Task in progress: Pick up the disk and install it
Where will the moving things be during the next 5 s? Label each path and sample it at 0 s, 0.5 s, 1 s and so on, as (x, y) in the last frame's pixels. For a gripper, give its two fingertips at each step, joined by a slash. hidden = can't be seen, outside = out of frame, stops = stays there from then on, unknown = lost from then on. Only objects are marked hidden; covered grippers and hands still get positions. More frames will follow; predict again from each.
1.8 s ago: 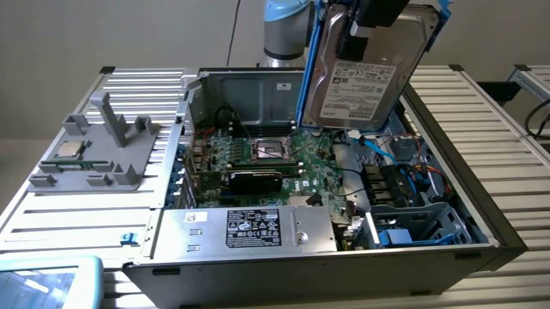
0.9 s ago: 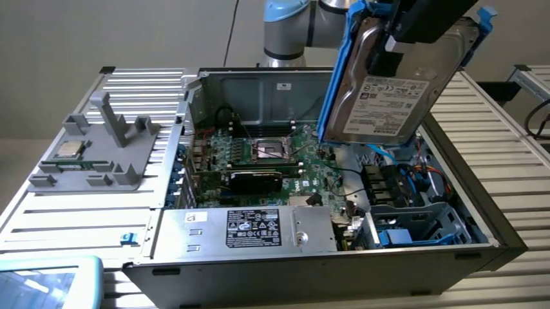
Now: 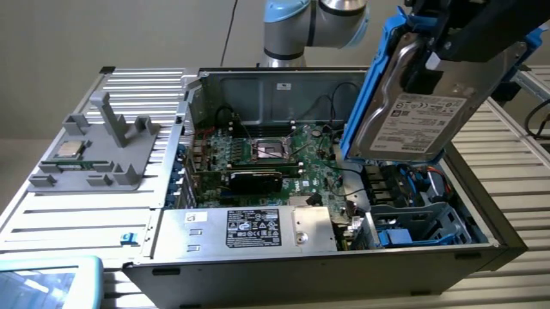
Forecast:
hard disk in blue caddy: (431, 91) (449, 96) (467, 100) (479, 103) (488, 105) (492, 107) (497, 109) (501, 112) (502, 113) (501, 115) (496, 121)
gripper: (402, 70)/(412, 88) (424, 75)/(436, 95) (440, 77)/(454, 97) (454, 78)/(469, 98) (466, 80)/(482, 100) (476, 84)/(494, 104) (480, 88)/(498, 108) (479, 89)/(498, 109) (479, 89)/(498, 109) (479, 90)/(497, 110) (474, 97)/(492, 117)

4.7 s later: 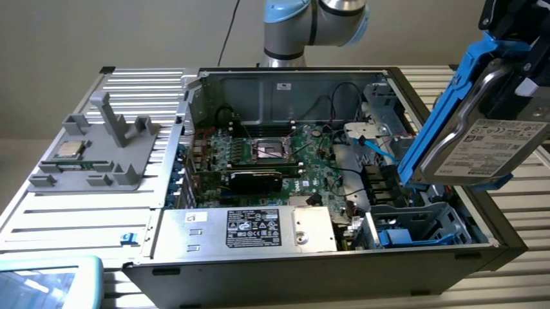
hard disk in blue caddy: (500, 116) (494, 124) (487, 133) (480, 141) (474, 148) (469, 155) (463, 161) (459, 163) (455, 165) (452, 167) (448, 170)
gripper: (478, 92)/(496, 112) (472, 101)/(489, 121) (465, 109)/(481, 129) (460, 117)/(475, 138) (456, 126)/(470, 147) (453, 134)/(466, 155) (448, 141)/(460, 162) (441, 148)/(453, 169) (436, 150)/(447, 171) stops

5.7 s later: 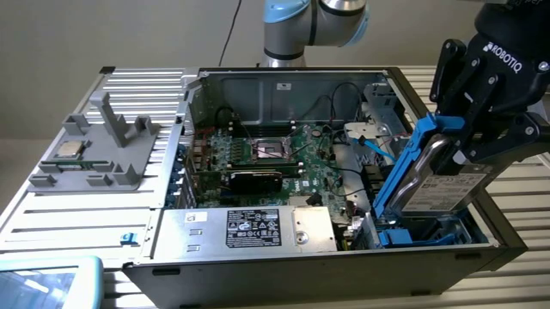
hard disk in blue caddy: (447, 170) (446, 171) (445, 171) (444, 171) (443, 172) (441, 173) (440, 175) (438, 177) (437, 179) stops
gripper: (432, 149)/(444, 169) (431, 150)/(443, 170) (431, 150)/(443, 170) (430, 150)/(441, 170) (429, 151)/(441, 171) (428, 152)/(439, 172) (427, 154)/(438, 174) (426, 157)/(437, 177) stops

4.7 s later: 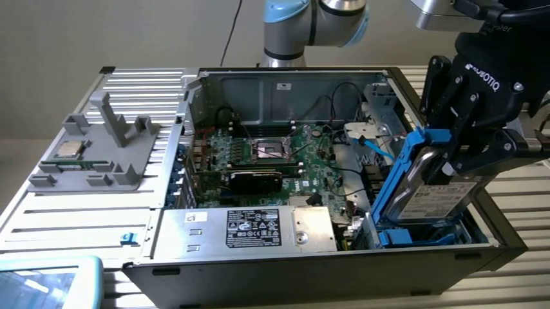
hard disk in blue caddy: (436, 179) (434, 180) (432, 181) (431, 182) (429, 183) (427, 185) (418, 207) (408, 233) stops
gripper: (424, 159)/(435, 179) (423, 161)/(434, 181) (423, 162)/(433, 182) (421, 162)/(432, 181) (421, 163)/(431, 182) (419, 166)/(429, 185) (417, 168)/(428, 187) stops

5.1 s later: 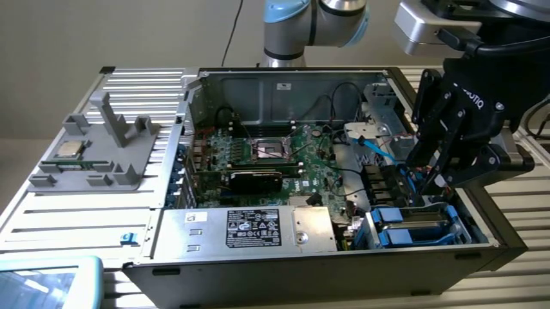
gripper: (416, 165)/(429, 190) (416, 162)/(429, 187) (422, 159)/(435, 183) (434, 156)/(448, 180) (445, 153)/(460, 176) (451, 149)/(466, 171) (453, 147)/(468, 168) (453, 147)/(467, 169) stops

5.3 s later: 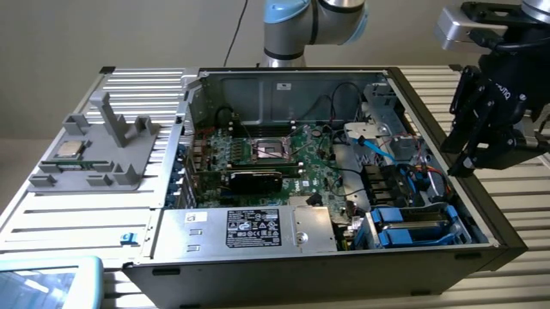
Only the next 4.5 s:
gripper: (450, 151)/(459, 172) (445, 152)/(452, 173) (442, 152)/(449, 174) (439, 152)/(447, 177) (436, 153)/(443, 180) (432, 155)/(439, 184) (428, 157)/(433, 186) (425, 158)/(429, 187) stops

